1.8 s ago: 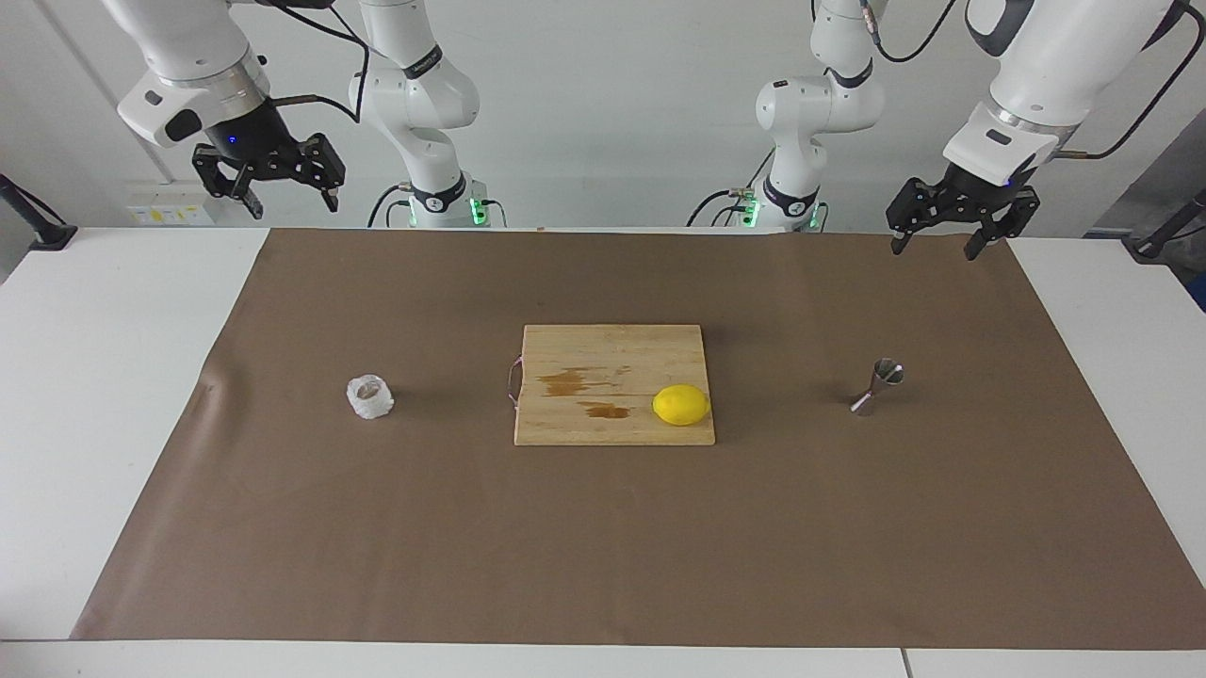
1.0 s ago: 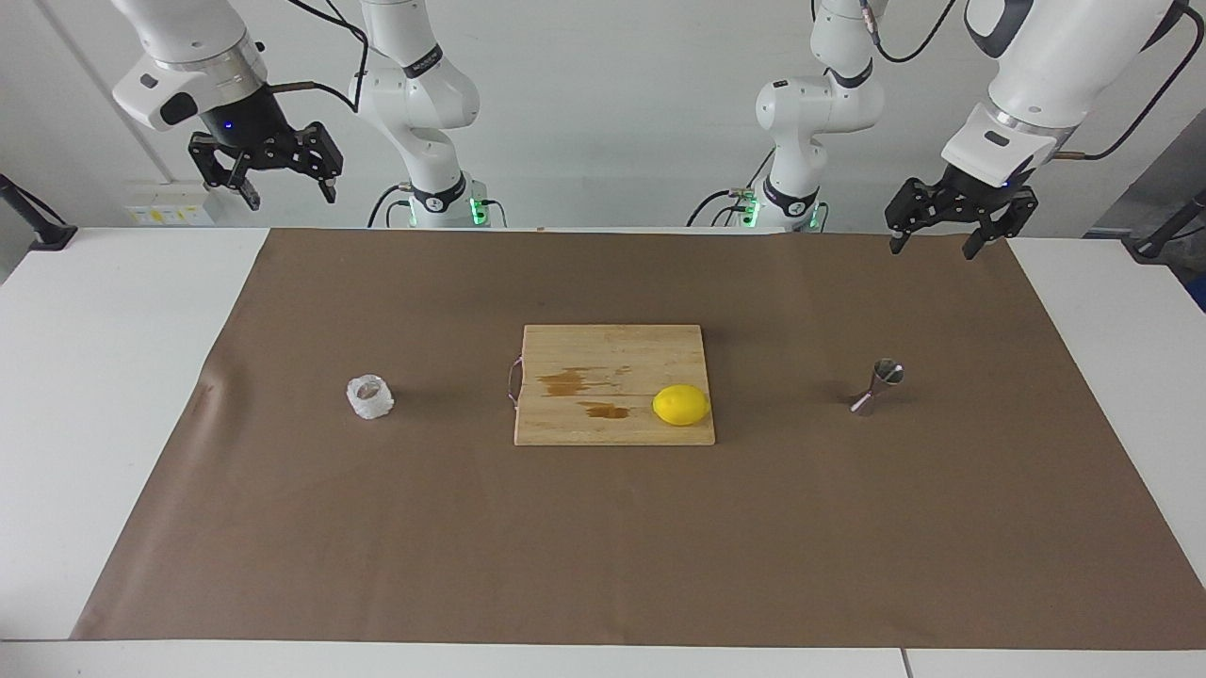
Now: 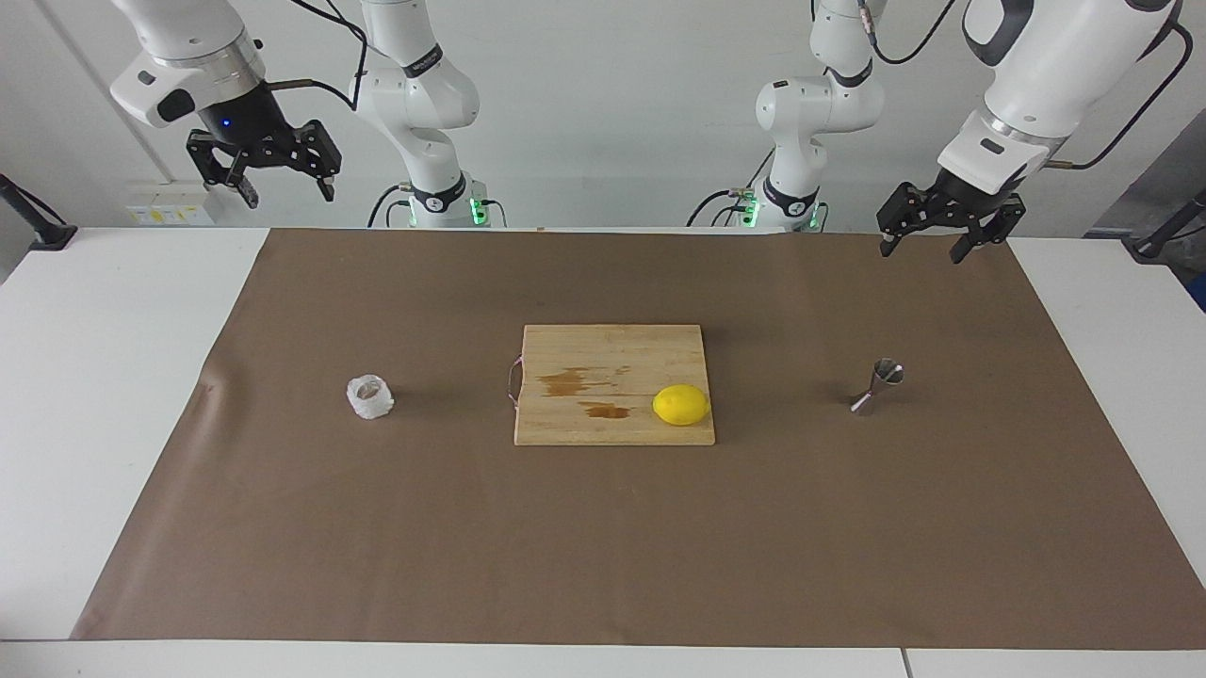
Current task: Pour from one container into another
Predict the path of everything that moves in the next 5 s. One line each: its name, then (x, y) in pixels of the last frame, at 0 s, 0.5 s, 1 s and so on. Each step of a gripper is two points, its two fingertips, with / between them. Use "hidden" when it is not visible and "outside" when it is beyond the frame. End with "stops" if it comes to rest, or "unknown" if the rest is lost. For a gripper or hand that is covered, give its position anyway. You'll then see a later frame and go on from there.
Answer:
robot's left gripper: (889, 250)/(954, 256) (870, 279)/(908, 272) (858, 290)/(875, 255) (869, 314)/(879, 275) (903, 345)/(900, 303) (906, 372)/(898, 325) (900, 388)/(893, 339) (895, 400)/(888, 352) stops

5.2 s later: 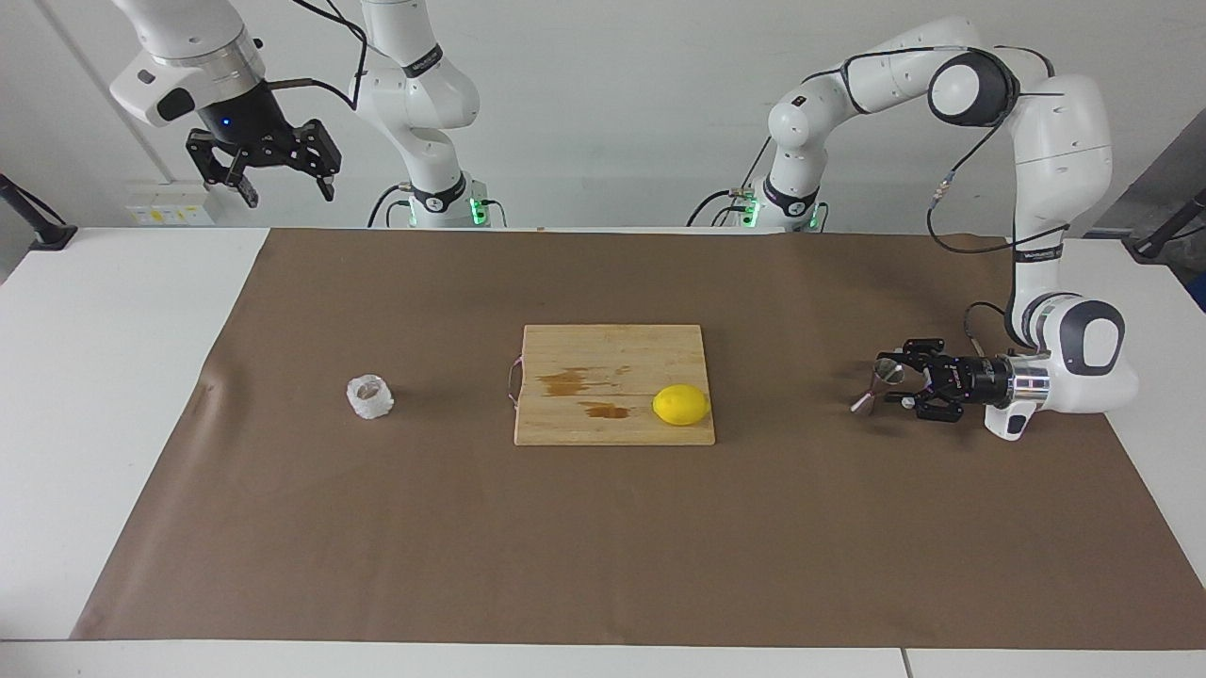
steel jigger: (876, 386) (876, 386) (876, 386) (876, 383) (869, 379) (828, 362) (763, 345) (690, 347) (619, 348) (586, 354) (574, 361)
robot's left gripper: (890, 398)/(882, 361) (887, 395)/(880, 363) (885, 394)/(880, 364) (881, 389)/(878, 368) (873, 386)/(870, 365) (833, 367)/(834, 346) (768, 343)/(772, 322) (688, 344)/(693, 323) (612, 352)/(618, 331) (573, 361)/(579, 340) (564, 367)/(570, 347)

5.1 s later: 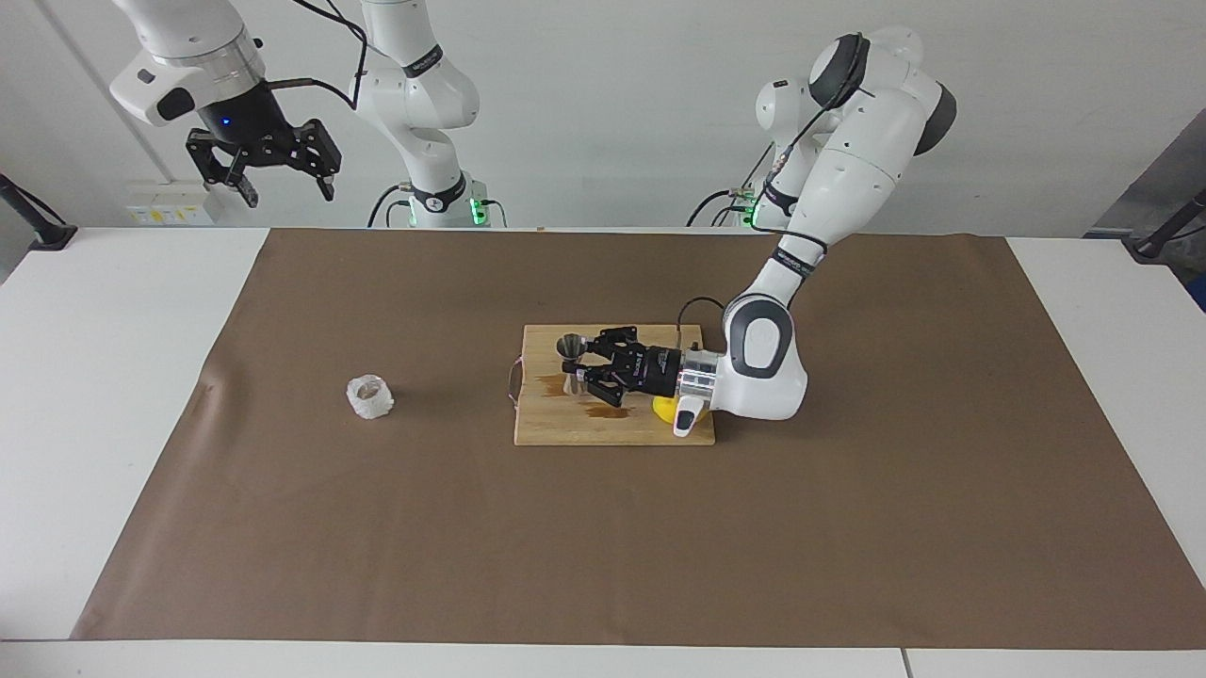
robot's left gripper: (564, 367)/(570, 347) (561, 366)/(567, 346) (542, 359)/(551, 340) (545, 359)/(554, 342) (546, 366)/(555, 349) (548, 370)/(556, 353) (548, 379)/(563, 349) (559, 391)/(580, 355) (601, 396)/(627, 370) (653, 385)/(685, 372) (703, 360)/(750, 361)

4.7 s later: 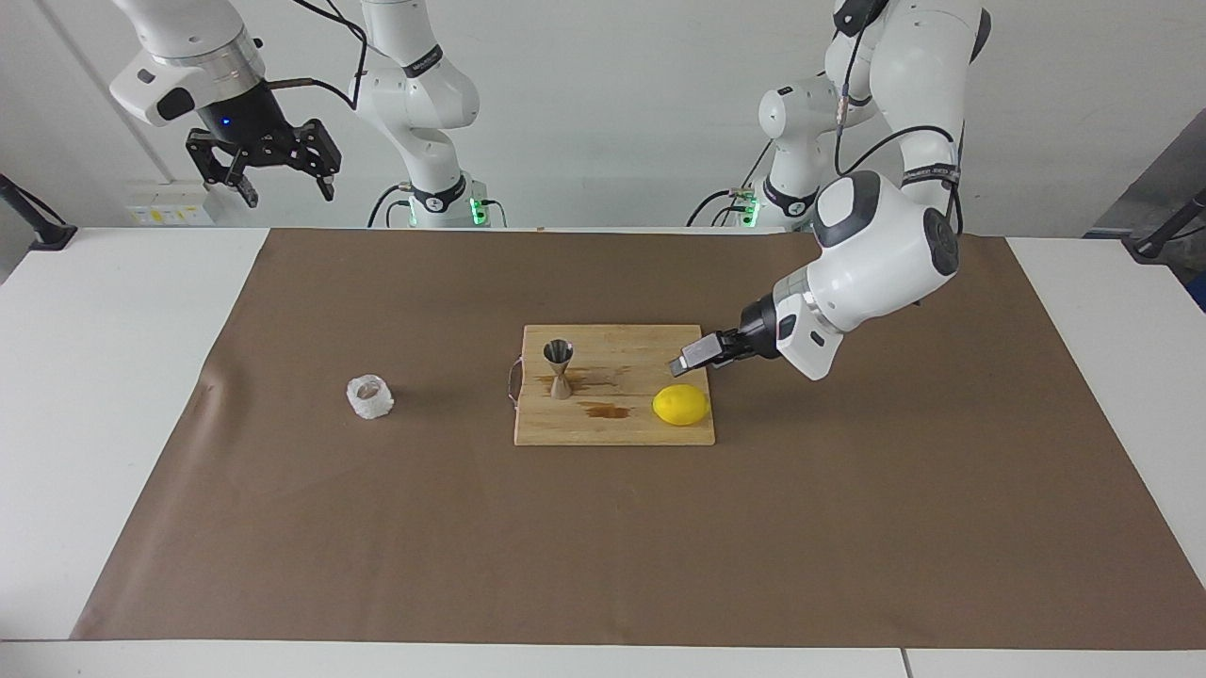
robot's left gripper: (678, 369)/(716, 363) (723, 349)/(776, 353) (771, 304)/(829, 303) (825, 267)/(884, 262) (846, 250)/(909, 253) (875, 254)/(938, 257) (889, 254)/(951, 255) (903, 256)/(965, 256) stops
robot's right gripper: (257, 201)/(328, 195) (244, 194)/(315, 187) (254, 256)/(314, 226) (258, 307)/(301, 267) (290, 363)/(321, 318) (307, 389)/(335, 344) (343, 415)/(367, 371) (361, 423)/(383, 379) (360, 427)/(382, 384) (366, 426)/(386, 385) (376, 419)/(387, 395)

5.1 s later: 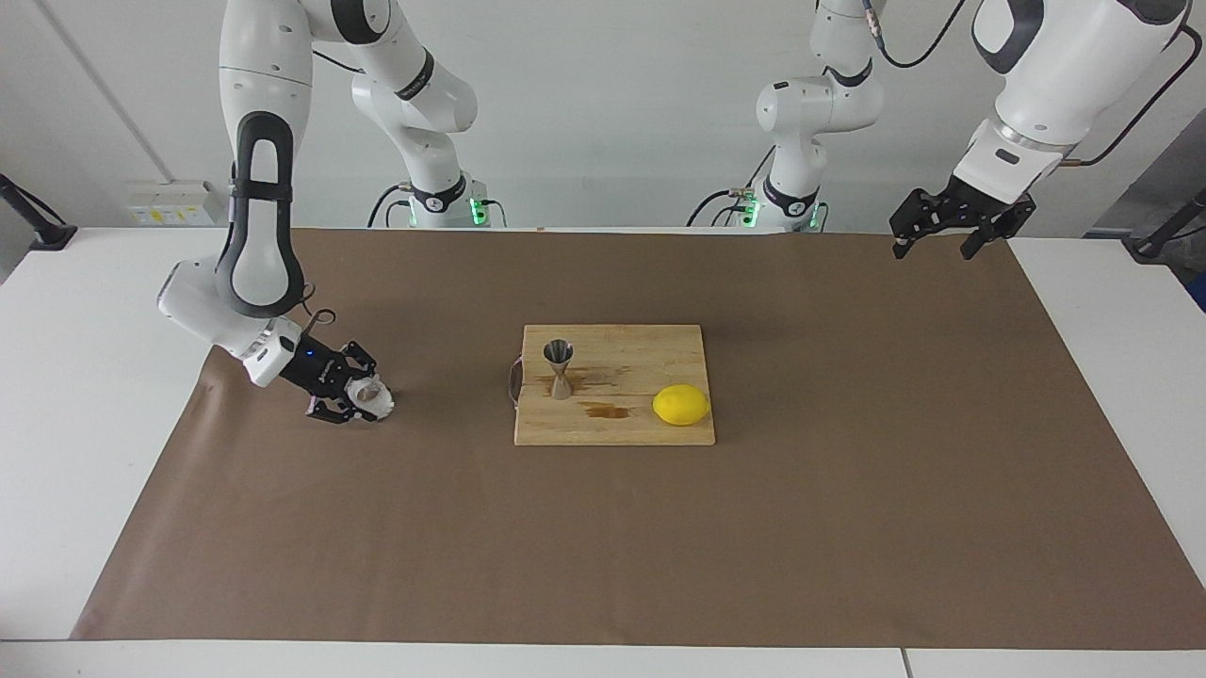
small clear glass cup: (371, 395) (392, 393) (436, 381) (467, 369) (502, 355) (521, 348) (533, 342) stops
robot's right gripper: (376, 419)/(387, 395) (400, 417)/(410, 392) (445, 404)/(456, 378) (481, 393)/(491, 366) (502, 379)/(511, 353) (515, 373)/(523, 348) (522, 370)/(531, 346) stops

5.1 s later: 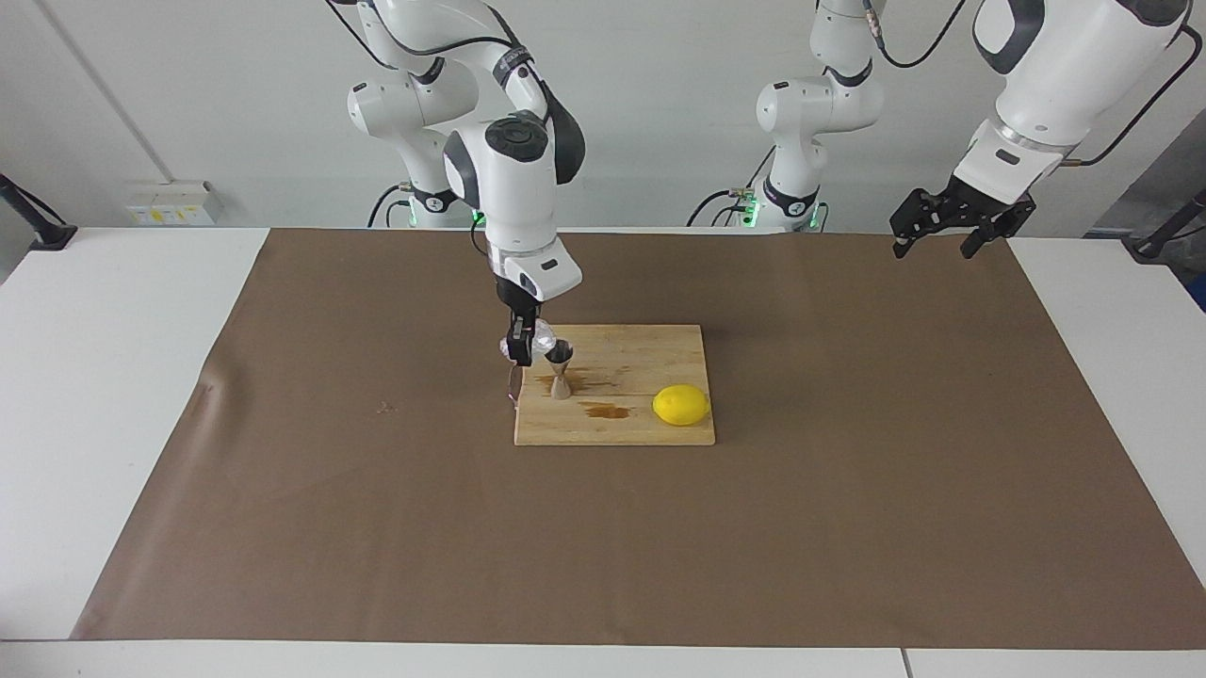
small clear glass cup: (539, 339) (539, 339) (537, 336) (516, 333) (470, 344) (413, 357) (380, 367) (381, 381) (388, 389) stops
robot's right gripper: (525, 365)/(530, 343) (523, 366)/(529, 343) (526, 363)/(535, 340) (507, 359)/(519, 335) (468, 370)/(483, 344) (405, 382)/(419, 357) (382, 390)/(396, 366) (383, 405)/(397, 382) (393, 411)/(405, 389) (381, 418)/(404, 378) (381, 399)/(406, 357)

